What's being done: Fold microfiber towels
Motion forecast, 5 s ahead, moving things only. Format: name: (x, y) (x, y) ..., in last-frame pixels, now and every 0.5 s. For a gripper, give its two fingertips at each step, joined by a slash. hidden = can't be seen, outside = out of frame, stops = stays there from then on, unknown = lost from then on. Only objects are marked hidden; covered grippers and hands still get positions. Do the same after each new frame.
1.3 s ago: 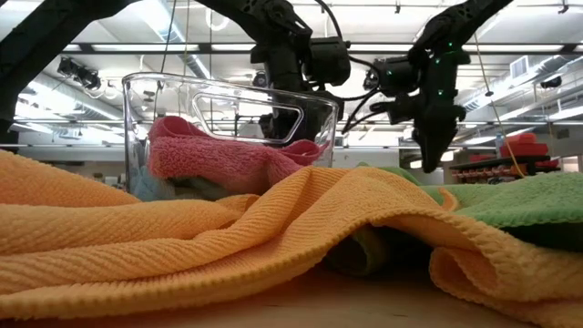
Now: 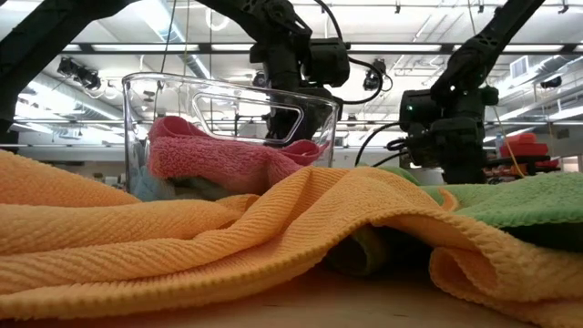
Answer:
clear plastic bin of towels: (230, 146) (230, 146) (230, 146) (230, 146) (199, 145) (172, 144) stops
robot's left gripper: (301, 181)/(304, 179) (297, 182)/(301, 179) (301, 181)/(304, 179) (337, 171)/(342, 166) (284, 179)/(285, 175) (324, 183)/(328, 181) (311, 223)/(314, 223) (296, 224)/(299, 224) (296, 225)/(299, 224) (296, 226)/(299, 225) (297, 220)/(301, 218)
robot's right gripper: (455, 206)/(458, 211) (463, 209)/(463, 210) (467, 194)/(467, 194) (464, 193)/(464, 194) (460, 192)/(461, 193) (460, 192)/(461, 193) (461, 192)/(461, 192) (468, 193)/(468, 194) (478, 198)/(479, 198) (466, 184)/(476, 193) (407, 173)/(416, 183)

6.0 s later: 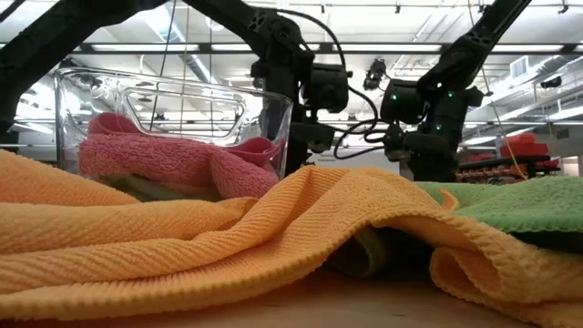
clear plastic bin of towels: (172, 144) (168, 143) (158, 142) stops
robot's left gripper: (279, 205)/(286, 204) (257, 217)/(261, 217) (242, 209)/(245, 209) (276, 186)/(277, 183) (290, 149)/(291, 146) (305, 118)/(305, 114) (291, 70)/(290, 67) (260, 68)/(260, 67) (252, 50)/(252, 49) (232, 72)/(231, 71) (201, 61)/(200, 60)
robot's right gripper: (420, 216)/(424, 220) (422, 213)/(426, 217) (423, 213)/(427, 217) (422, 204)/(426, 207) (411, 145)/(413, 150) (417, 104)/(411, 112) (411, 57)/(407, 75) (358, 62)/(360, 76) (326, 18)/(332, 35) (303, 14)/(311, 32) outside/(280, 6)

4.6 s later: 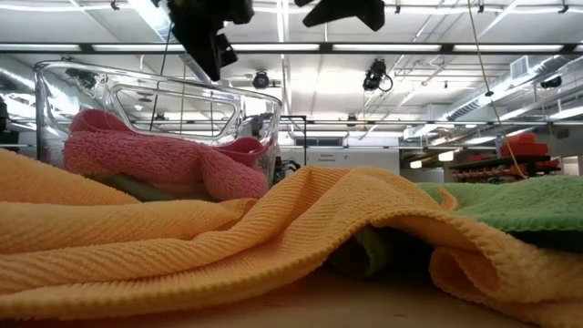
robot's left gripper: (217, 80)/(217, 79) (195, 60)/(195, 59) (183, 60)/(183, 57) (190, 53)/(189, 51) stops
robot's right gripper: (301, 8)/(309, 27) outside/(267, 3) (255, 34)/(265, 45) (281, 99)/(290, 106) (292, 126)/(300, 127) (305, 154)/(310, 153) (318, 185)/(308, 175) (316, 204)/(306, 188) (308, 199)/(303, 189) (306, 195)/(305, 193) (305, 186)/(305, 185)

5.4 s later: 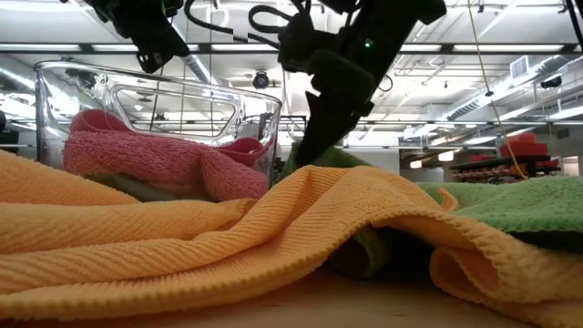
green microfiber towel: (339, 182) (340, 176) (345, 166) (350, 157) (352, 153) (352, 152) (352, 151) (348, 145) (342, 144) (339, 147) (337, 149)
robot's left gripper: (190, 55)/(189, 53) (190, 55)/(190, 52) (212, 57)/(212, 54) (253, 102)/(250, 82) (286, 125)/(286, 108) (300, 152)/(306, 147) (289, 165)/(291, 165) (286, 149)/(286, 149) (293, 97)/(293, 97) (310, 105)/(310, 105) (313, 84)/(313, 84)
robot's right gripper: (304, 165)/(304, 165) (304, 151)/(304, 151) (305, 122)/(305, 123) (335, 93)/(336, 94) (334, 95)/(335, 95) (333, 93)/(334, 94) (334, 92)/(335, 92) (335, 86)/(336, 87) (339, 85)/(339, 86) (345, 103)/(346, 103) (354, 91)/(354, 91)

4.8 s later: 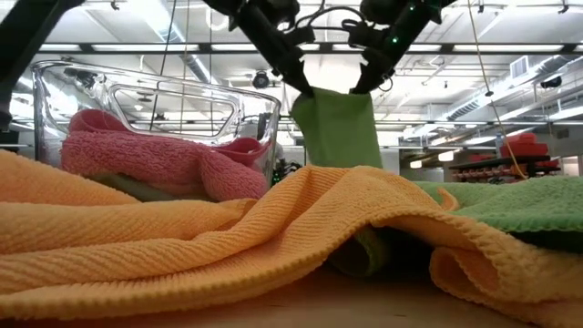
green microfiber towel: (339, 148) (333, 152) (340, 161) (344, 168) (352, 178) (357, 186) hidden hidden hidden hidden hidden
robot's left gripper: (314, 96)/(314, 96) (306, 103)/(306, 103) (310, 124)/(310, 124) (315, 133)/(316, 133) (321, 161)/(321, 161) (318, 175)/(319, 175) (318, 184)/(318, 184) (318, 182)/(322, 183) (317, 181)/(315, 181) (322, 189)/(317, 191) (327, 202)/(323, 214)
robot's right gripper: (353, 101)/(353, 101) (355, 107)/(355, 107) (374, 132)/(374, 133) (373, 144)/(373, 144) (378, 155)/(378, 155) (377, 170)/(377, 170) (379, 178)/(379, 177) (382, 182)/(382, 182) (383, 178)/(384, 179) stops

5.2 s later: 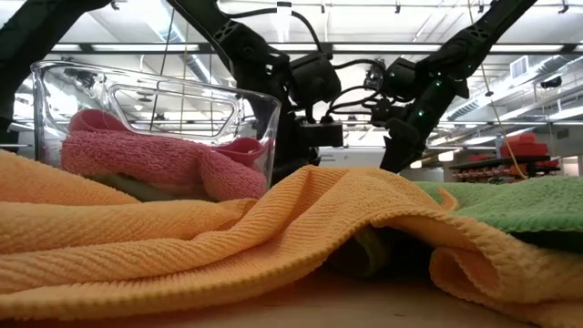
green microfiber towel: hidden hidden hidden hidden (358, 178) (365, 174) (376, 167) (390, 141) (372, 113) (361, 67) (353, 16)
robot's left gripper: (318, 208)/(315, 221) (316, 210)/(315, 218) (319, 211)/(319, 211) (333, 176)/(334, 176) (341, 159)/(342, 158) (345, 153)/(345, 152) (334, 151)/(342, 143) (323, 114)/(331, 99) (333, 104)/(337, 91) (312, 62)/(315, 49) (305, 25)/(307, 11)
robot's right gripper: (379, 178)/(382, 180) (376, 176)/(380, 179) (371, 163)/(370, 165) (355, 167)/(355, 166) (359, 176)/(360, 173) (378, 196)/(379, 191) (377, 172)/(377, 172) (386, 121)/(386, 121) (365, 103)/(365, 104) (355, 24)/(355, 24) outside

